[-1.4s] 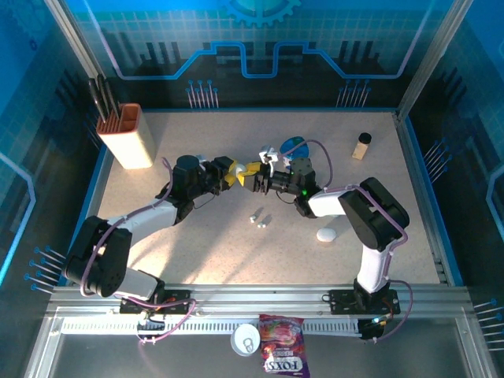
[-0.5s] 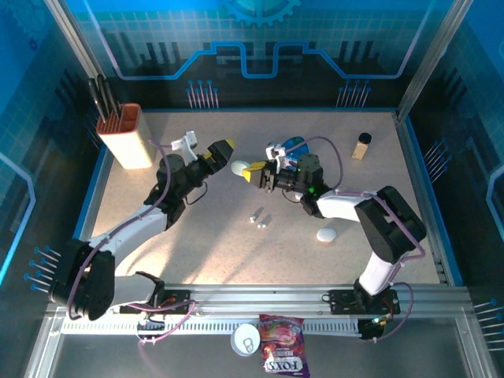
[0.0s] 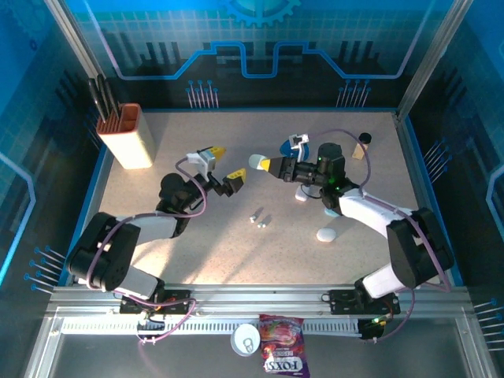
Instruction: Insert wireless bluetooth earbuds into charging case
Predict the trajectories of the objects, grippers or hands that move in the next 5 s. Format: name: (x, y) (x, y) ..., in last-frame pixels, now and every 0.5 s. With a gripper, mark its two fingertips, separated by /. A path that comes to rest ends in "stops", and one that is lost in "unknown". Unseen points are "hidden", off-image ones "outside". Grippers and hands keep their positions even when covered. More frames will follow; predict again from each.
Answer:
mint green charging case: (258, 162) (258, 167) (258, 171) (259, 174) (261, 176) (261, 176) (261, 176) (261, 180) (260, 185) (259, 189) (258, 189)
robot's left gripper: (226, 149)/(245, 168) (246, 156)/(256, 183) (260, 163)/(265, 185) (264, 169)/(267, 188) (265, 169)/(267, 185) (265, 171)/(267, 185) (266, 173)/(267, 184) (266, 176)/(268, 186) (262, 185)/(263, 195) (262, 188)/(263, 198) (261, 190)/(262, 200)
robot's right gripper: (265, 160)/(267, 161) (269, 163)/(269, 166) (267, 169)/(266, 173) (266, 169)/(265, 173) (269, 171)/(268, 175) (269, 171)/(268, 174) (270, 170)/(268, 175) (285, 161)/(291, 164) (268, 191)/(280, 168) (266, 191)/(278, 169) (270, 177)/(284, 158)

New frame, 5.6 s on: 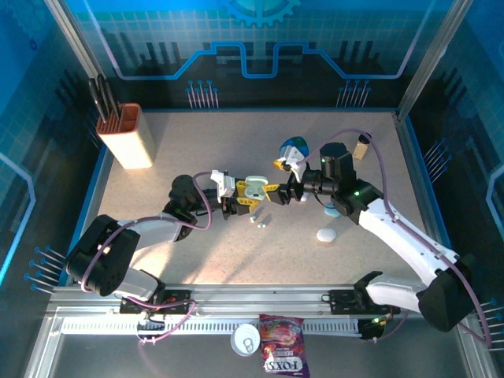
mint green charging case: (256, 188) (254, 187) (253, 184) (252, 182) (250, 180) (243, 173) (234, 166) stops
robot's left gripper: (258, 189)/(259, 199) (257, 190)/(258, 200) (256, 185)/(258, 201) (255, 183)/(257, 197) (255, 184)/(257, 194) (243, 173)/(247, 181) (236, 167)/(241, 175) stops
robot's right gripper: (265, 183)/(276, 163) (259, 179)/(261, 175) (260, 172)/(261, 171) (258, 172)/(259, 171) (258, 171)/(259, 170) (268, 173)/(279, 161) (267, 197)/(279, 194) (252, 213)/(263, 211) (253, 223)/(262, 220) (254, 224)/(263, 221) (257, 224)/(264, 222)

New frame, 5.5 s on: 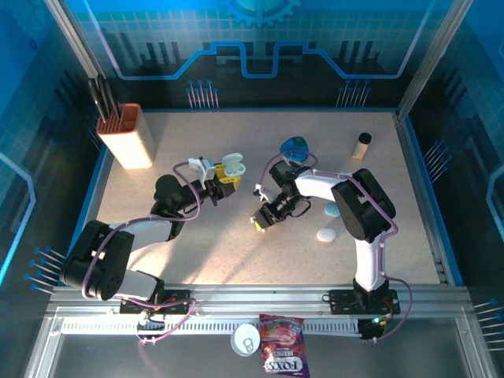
white wireless earbud: (261, 228) (261, 228) hidden hidden hidden hidden (245, 170) (244, 172) (242, 174) (240, 172) (237, 166)
robot's right gripper: (260, 227)/(265, 225) (262, 226)/(264, 225) (277, 205)/(281, 204) (296, 195)/(300, 195) (297, 189)/(302, 189) (276, 172)/(280, 171) (253, 162)/(256, 160) (250, 167)/(253, 165) (249, 168)/(253, 165) (247, 171)/(256, 165) (262, 175)/(275, 174)

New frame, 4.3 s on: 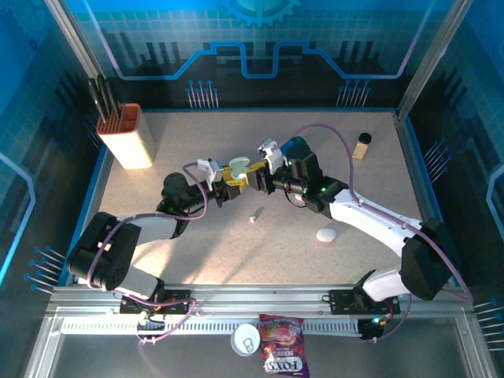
mint green charging case: (239, 169) (234, 165) (229, 161) (214, 156) (207, 154) stops
white wireless earbud: (242, 175) (239, 168) (235, 162) (220, 157) (213, 155) stops
robot's left gripper: (242, 171)/(246, 179) (236, 167)/(241, 174) (230, 163)/(236, 170) (217, 156)/(225, 164) (203, 156)/(212, 161) stops
robot's right gripper: (248, 170)/(254, 166) (260, 166)/(273, 162) (252, 199)/(265, 198) (244, 213)/(261, 206) (250, 216)/(267, 205) (261, 219)/(278, 208) (261, 215)/(278, 206) (250, 213)/(266, 204) (259, 219)/(274, 209) (258, 217)/(274, 208) (256, 215)/(268, 208)

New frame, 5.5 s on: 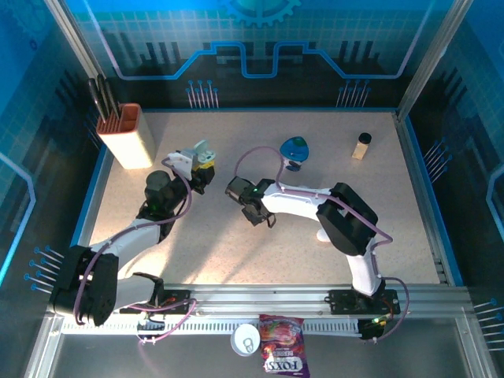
mint green charging case: (204, 154) (204, 154) (204, 154) (205, 153) (211, 155) (226, 159) (238, 163) (241, 164) (243, 166) stops
robot's left gripper: (204, 156)/(213, 160) (204, 156)/(213, 160) (204, 156)/(213, 160) (204, 156)/(213, 160) (209, 155)/(217, 159) (231, 162)/(238, 168) (241, 164)/(248, 170) (244, 165)/(250, 172) stops
robot's right gripper: (260, 212)/(271, 205) (256, 213)/(266, 205) (262, 211)/(268, 206) (263, 210)/(267, 207) (263, 192)/(268, 190) (250, 164)/(254, 164) (243, 163)/(247, 162) (244, 164)/(248, 163) (244, 166)/(248, 165) (242, 167)/(251, 165) (249, 158)/(258, 155)

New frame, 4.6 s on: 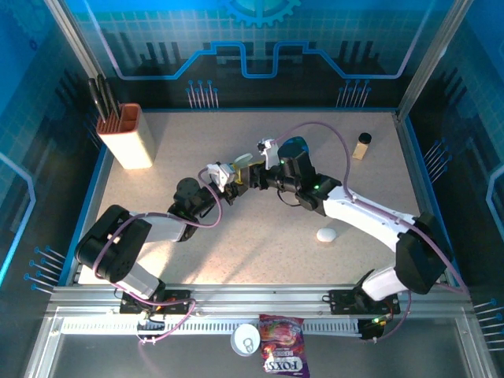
mint green charging case: (244, 166) (245, 169) (245, 171) (246, 171) (247, 171) (248, 171) (253, 171) (269, 176) (274, 192) (278, 201) (281, 201)
robot's left gripper: (245, 167)/(251, 175) (246, 167)/(252, 175) (246, 168)/(252, 176) (246, 167)/(252, 175) (250, 168)/(255, 177) (251, 168)/(256, 177) (249, 163)/(259, 181) (245, 168)/(259, 194) (243, 186)/(252, 213) (243, 191)/(250, 217) (240, 187)/(249, 213)
robot's right gripper: (243, 167)/(253, 164) (247, 153)/(256, 150) (244, 158)/(252, 156) (258, 156)/(276, 154) (254, 164)/(266, 166) (250, 167)/(255, 170) (255, 167)/(258, 169) (279, 176)/(283, 178) (282, 193)/(286, 195) (282, 198)/(287, 201) (286, 190)/(300, 195)

